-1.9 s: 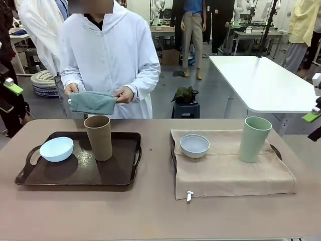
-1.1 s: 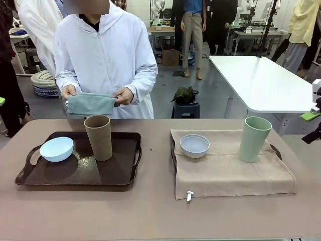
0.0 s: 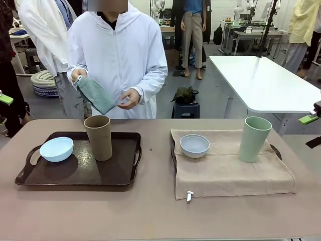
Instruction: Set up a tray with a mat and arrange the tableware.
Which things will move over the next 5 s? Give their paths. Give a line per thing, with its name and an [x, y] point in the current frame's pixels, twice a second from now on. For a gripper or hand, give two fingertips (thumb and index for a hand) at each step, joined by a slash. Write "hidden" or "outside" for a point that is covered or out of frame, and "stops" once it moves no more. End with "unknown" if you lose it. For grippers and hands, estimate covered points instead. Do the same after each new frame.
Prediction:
teal cloth mat: [95, 95] [106, 86] [107, 87] [104, 92] [102, 96] [103, 97] [107, 99] [108, 97] [113, 98] [109, 93] [98, 94]
hand on the left: [84, 77]/[79, 80] [103, 71]/[98, 75] [107, 70]/[102, 75] [106, 69]/[102, 75] [106, 69]/[102, 75] [106, 71]/[102, 76] [109, 74]/[106, 79] [101, 72]/[98, 76] [82, 71]/[75, 74] [73, 68]/[65, 72] [70, 62]/[61, 64]
hand on the right: [120, 99]/[118, 105] [110, 82]/[106, 85] [108, 76]/[104, 79] [108, 72]/[104, 77] [108, 69]/[104, 75] [108, 70]/[106, 77] [110, 72]/[109, 80] [117, 73]/[117, 78] [139, 74]/[141, 78] [151, 75]/[153, 79] [143, 84]/[145, 90]
robot's left gripper: [11, 104]/[4, 121] [10, 104]/[4, 121] [10, 104]/[4, 121] [11, 99]/[3, 114] [14, 94]/outside [12, 89]/outside [12, 90]/outside [13, 90]/outside [29, 102]/[6, 102] [26, 120]/[5, 122] [37, 122]/[17, 124]
robot's right gripper: [309, 145]/[301, 123] [309, 145]/[301, 123] [309, 145]/[301, 123] [298, 130]/[290, 111] [239, 108]/[227, 102] [182, 117]/[168, 121] [169, 118]/[155, 124] [167, 115]/[154, 122] [144, 125]/[141, 139] [125, 129]/[122, 144] [117, 127]/[115, 142]

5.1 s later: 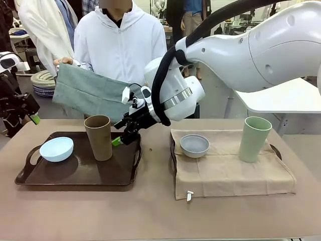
tall brown cup: [99, 138] [99, 138] [99, 138] [99, 138] [99, 138] [99, 137] [98, 136] [98, 136] [98, 135] [98, 135] [99, 130]
teal cloth mat: [95, 94] [87, 81] [84, 76] [102, 84] [104, 86] [104, 86] [109, 89] [110, 89] [108, 88] [107, 89] [106, 98]
hand on the left: [70, 61]/[61, 62] [71, 41]/[62, 41] [82, 35]/[75, 35] [100, 48]/[97, 50] [104, 53]/[102, 56] [105, 54]/[102, 57] [106, 57]/[105, 62] [104, 57]/[105, 62] [100, 58]/[101, 63] [89, 58]/[86, 61] [70, 58]/[68, 63]
hand on the right: [141, 86]/[143, 92] [133, 89]/[135, 95] [115, 73]/[111, 76] [103, 52]/[102, 56] [107, 58]/[105, 60] [108, 56]/[107, 60] [109, 59]/[109, 63] [110, 59]/[110, 64] [110, 59]/[109, 63] [122, 60]/[119, 64] [144, 67]/[148, 70]
robot's left gripper: [37, 122]/[17, 124] [36, 123]/[16, 125] [43, 131]/[24, 131] [45, 138]/[27, 138] [48, 143]/[30, 143] [52, 147]/[34, 147] [56, 146]/[39, 146] [58, 146]/[41, 146] [55, 147]/[44, 148] [50, 147]/[48, 147] [47, 145]/[46, 145]
robot's right gripper: [117, 128]/[115, 142] [116, 128]/[114, 142] [118, 130]/[117, 145] [112, 137]/[110, 151] [107, 135]/[105, 150] [103, 134]/[101, 149] [102, 134]/[99, 148] [102, 134]/[99, 147] [101, 134]/[98, 146] [98, 140]/[98, 142] [102, 131]/[99, 143]

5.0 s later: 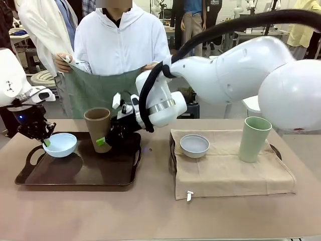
light blue bowl: [60, 145] [49, 114] [37, 97] [33, 93] stops
tall brown cup: [99, 130] [97, 94] [98, 84] stops
teal cloth mat: [106, 98] [103, 90] [103, 81] [96, 78] [90, 89] [84, 116] [78, 139] [76, 154] [76, 164] stops
hand on the left: [70, 58]/[68, 63] [54, 51]/[60, 59] [48, 38]/[54, 47] [38, 32]/[44, 42] [32, 48]/[36, 58] [26, 90]/[24, 100] [15, 129]/[10, 139] [12, 146]/[6, 156] [28, 143]/[21, 149] [53, 129]/[47, 132] [58, 123]/[53, 127]
hand on the right: [144, 67]/[148, 70] [148, 59]/[147, 65] [149, 47]/[147, 55] [145, 41]/[142, 49] [139, 56]/[138, 64] [139, 101]/[138, 108] [134, 138]/[134, 144] [130, 150]/[130, 156] [133, 140]/[135, 147] [140, 127]/[142, 131] [148, 120]/[149, 124]
robot's left gripper: [47, 145]/[46, 145] [35, 117]/[34, 117] [20, 92]/[19, 93] [16, 93]/[14, 93] stops
robot's right gripper: [102, 131]/[99, 143] [103, 97]/[97, 109] [104, 86]/[97, 97] [106, 89]/[98, 98] stops

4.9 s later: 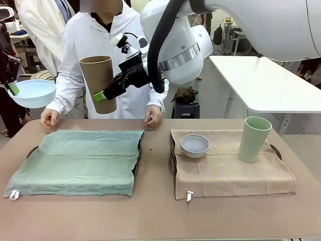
light blue bowl: [33, 93] [34, 96] [44, 110] [55, 124] [61, 133] [64, 137] [67, 142] [69, 146] stops
tall brown cup: [99, 84] [100, 86] [102, 103] [104, 119] [104, 128] [105, 133] [105, 137] [106, 139] stops
hand on the left: [53, 124]/[48, 128] [77, 118]/[71, 121] [80, 121]/[75, 124] [83, 124]/[79, 128] [93, 122]/[89, 127] [107, 119]/[103, 124] [115, 118]/[110, 123] [113, 121]/[108, 125] [111, 123]/[107, 128] stops
hand on the right: [146, 120]/[146, 125] [156, 117]/[161, 120] outside outside outside outside outside outside outside outside outside
robot's left gripper: [16, 93]/[15, 93] [19, 96]/[17, 97] [37, 123]/[36, 123] [44, 130]/[43, 130] [45, 130]/[44, 130] [48, 135]/[47, 135] [54, 143]/[54, 143] [60, 144]/[52, 145] [64, 142]/[45, 142] [58, 134]/[39, 134] [55, 122]/[34, 120]
robot's right gripper: [106, 89]/[98, 98] [107, 91]/[99, 100] [111, 112]/[106, 123] [109, 128]/[104, 139] [108, 127]/[103, 139] [108, 132]/[104, 144] [108, 136]/[105, 149] [110, 138]/[106, 151] [117, 140]/[111, 153] [135, 142]/[125, 151] [166, 124]/[147, 126]

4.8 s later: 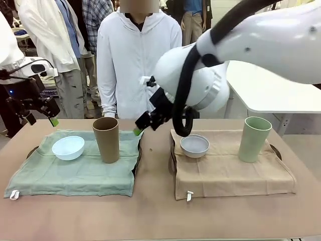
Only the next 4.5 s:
hand on the left: [113, 124]/[109, 129] [113, 124]/[109, 129] [114, 124]/[110, 129] [117, 125]/[113, 129] [127, 126]/[123, 131] [132, 127]/[128, 132] stops
hand on the right: outside outside [176, 118]/[177, 124] [178, 118]/[179, 124] outside outside outside [189, 121]/[191, 126] stops
robot's left gripper: [54, 125]/[34, 123] [58, 118]/[36, 116] [57, 111]/[34, 110] [58, 113]/[35, 112] [58, 113]/[35, 112] [62, 114]/[41, 116] [62, 106]/[47, 115] [36, 91]/[25, 107] [11, 84]/[4, 105] [10, 87]/[3, 107]
robot's right gripper: [152, 129]/[136, 133] [186, 124]/[160, 125] [186, 122]/[158, 122] [186, 123]/[159, 123] [186, 123]/[159, 123] [211, 121]/[184, 120] [262, 114]/[236, 103] [293, 114]/[279, 92] [314, 120]/[314, 93] [315, 123]/[313, 97]

